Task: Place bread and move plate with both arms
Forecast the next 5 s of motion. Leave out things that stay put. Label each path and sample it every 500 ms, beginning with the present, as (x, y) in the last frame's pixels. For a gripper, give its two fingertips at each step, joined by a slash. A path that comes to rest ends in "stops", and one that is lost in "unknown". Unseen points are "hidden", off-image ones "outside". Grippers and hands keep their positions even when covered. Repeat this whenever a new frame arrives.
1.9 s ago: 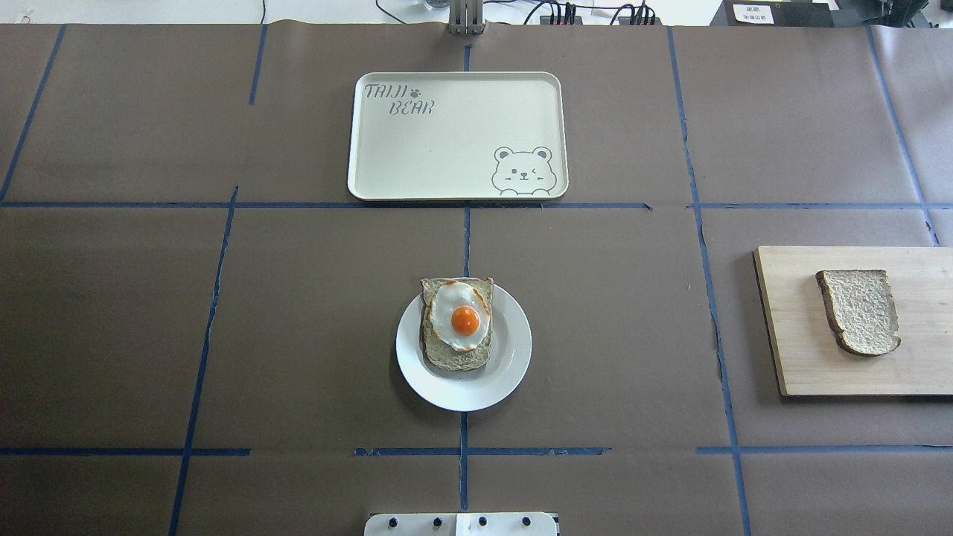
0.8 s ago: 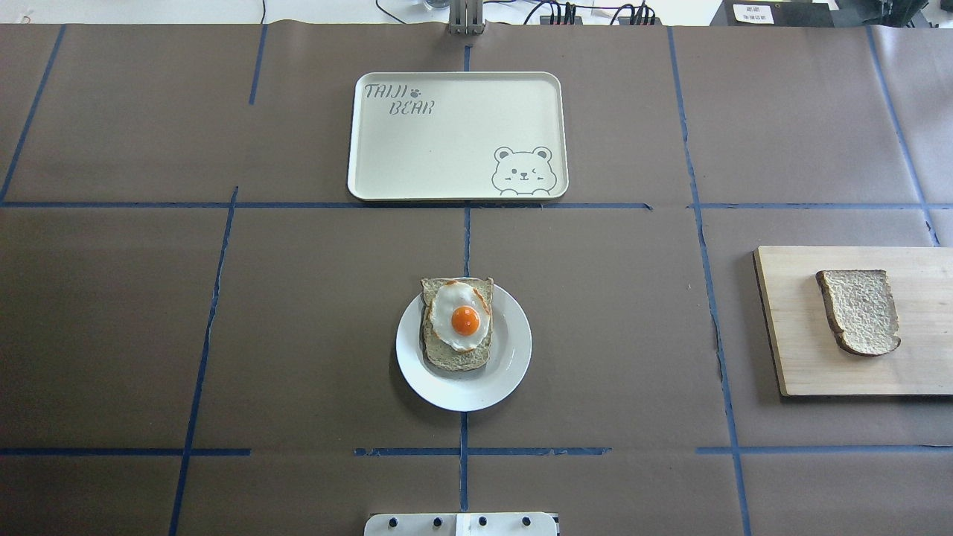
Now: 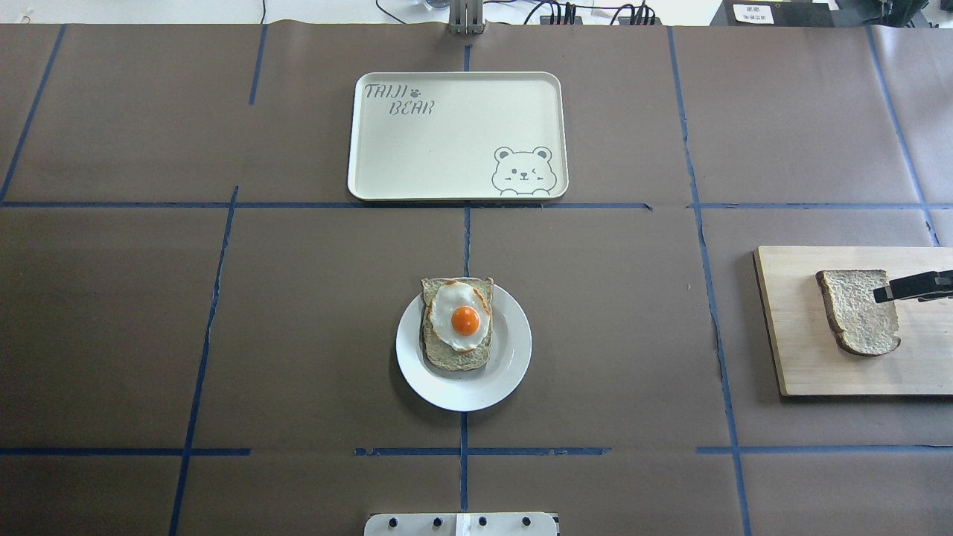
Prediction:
plain bread slice: (859, 311) (859, 311) (858, 311) (847, 311) (842, 310) (807, 288) (772, 266) (731, 245) (570, 236) (477, 275) (440, 312)
robot's right gripper: (876, 295)/(916, 294) (872, 318)/(909, 315) (866, 322)/(899, 319) (873, 321)/(882, 321) (876, 321)/(879, 321) (874, 319)/(875, 319) (867, 307)/(868, 307) (771, 248)/(772, 248) (606, 239)/(607, 239) (503, 286)/(504, 286) (466, 324)/(467, 324)

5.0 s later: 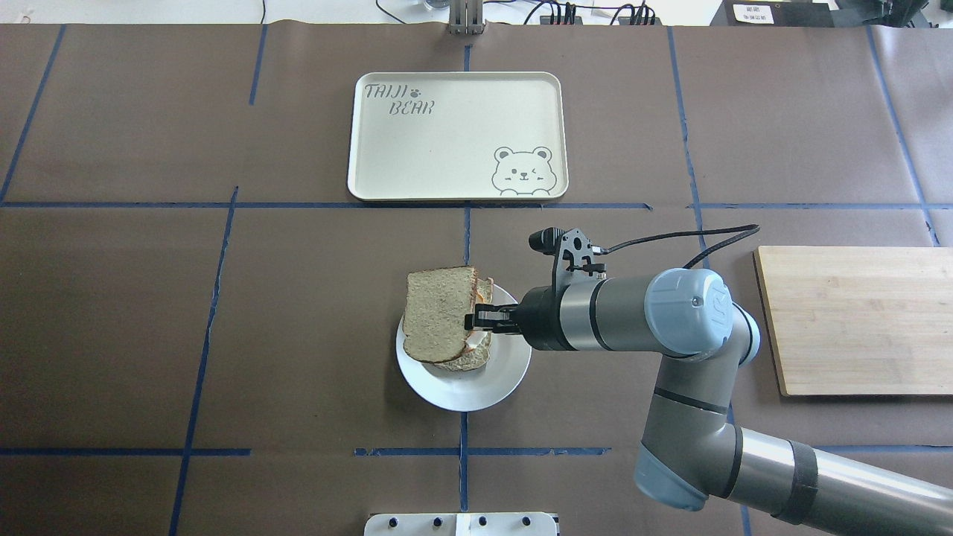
plain bread slice: (439, 313) (449, 312) (455, 312) stops
robot's left gripper: outside outside outside outside outside outside outside outside outside (37, 188)/(84, 193) (166, 245)/(207, 238)
robot's right gripper: (466, 324)/(467, 324) (473, 325)/(475, 325) (485, 323)/(486, 323) (484, 323)/(490, 323) (488, 296)/(534, 302) (577, 237)/(631, 237) (746, 199)/(800, 182) (932, 208)/outside outside outside outside

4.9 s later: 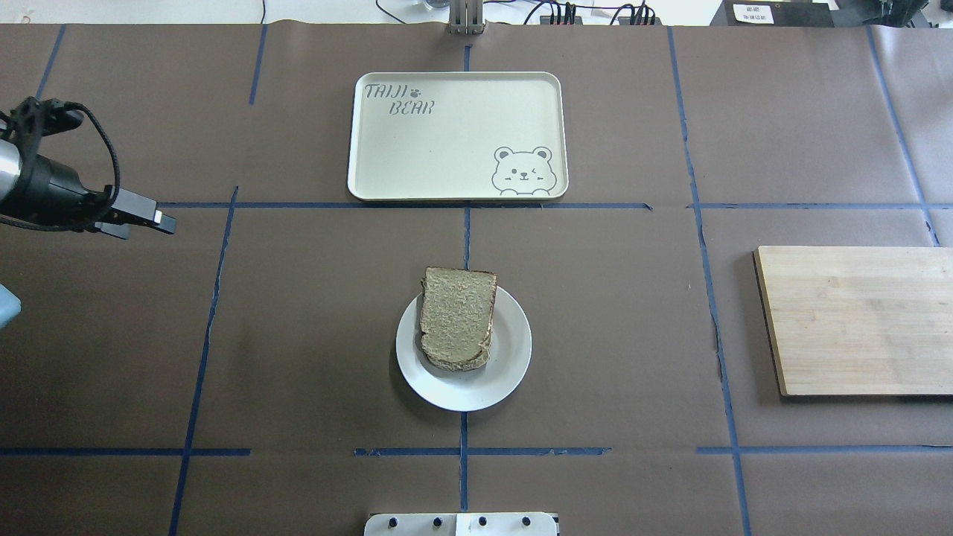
plain bread slice: (457, 316) (457, 316) (457, 316) (457, 316) (457, 316) (457, 316) (461, 312) (463, 310) (471, 310) (472, 289) (458, 221)
white round plate: (463, 345) (463, 345) (463, 345) (463, 345) (463, 345) (463, 345) (467, 343) (469, 341) (475, 340) (480, 318) (470, 245)
bread slice with fried egg: (457, 323) (457, 323) (457, 323) (457, 323) (457, 323) (457, 323) (460, 321) (462, 320) (468, 318) (470, 298) (457, 228)
robot's left gripper: (138, 231)/(180, 226) (233, 277)/(271, 269) (320, 316)/(356, 304) (387, 339)/(417, 322) (399, 343)/(427, 324) (409, 342)/(431, 327) (419, 337)/(427, 332) (422, 336)/(426, 333) (427, 334)/(428, 333) (429, 312)/(429, 311) (415, 248)/(416, 247)

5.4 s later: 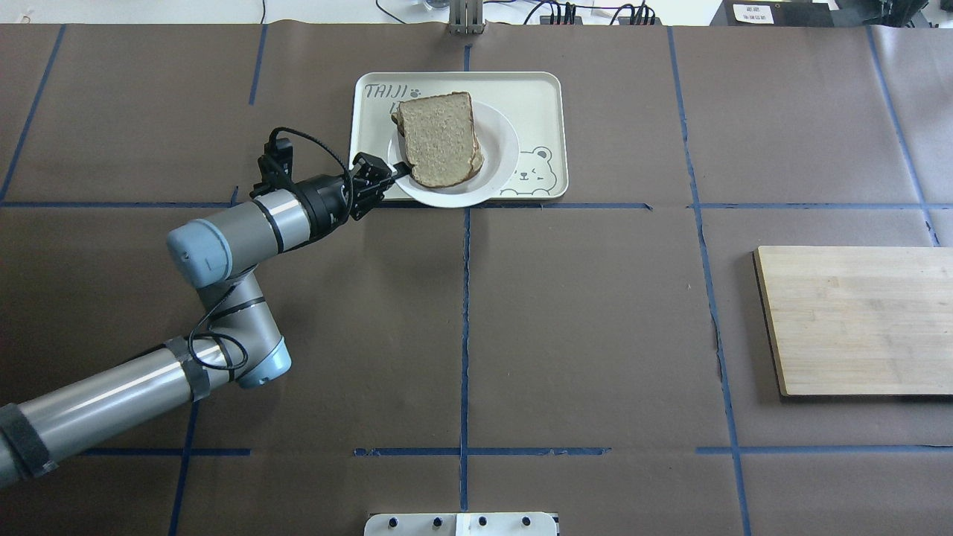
plain bread slice: (438, 138) (438, 104) (451, 109) (460, 118) stops
white round plate: (453, 153) (451, 116) (463, 120) (469, 129) stops
bread slice with fried egg: (438, 141) (437, 108) (449, 112) (455, 120) stops
robot's left gripper: (411, 169)/(412, 167) (412, 128)/(413, 127) (428, 134)/(429, 132) (433, 144)/(438, 134) (397, 145)/(415, 107) (330, 148)/(365, 117) (209, 148)/(261, 145) (28, 178)/(85, 201) outside outside outside

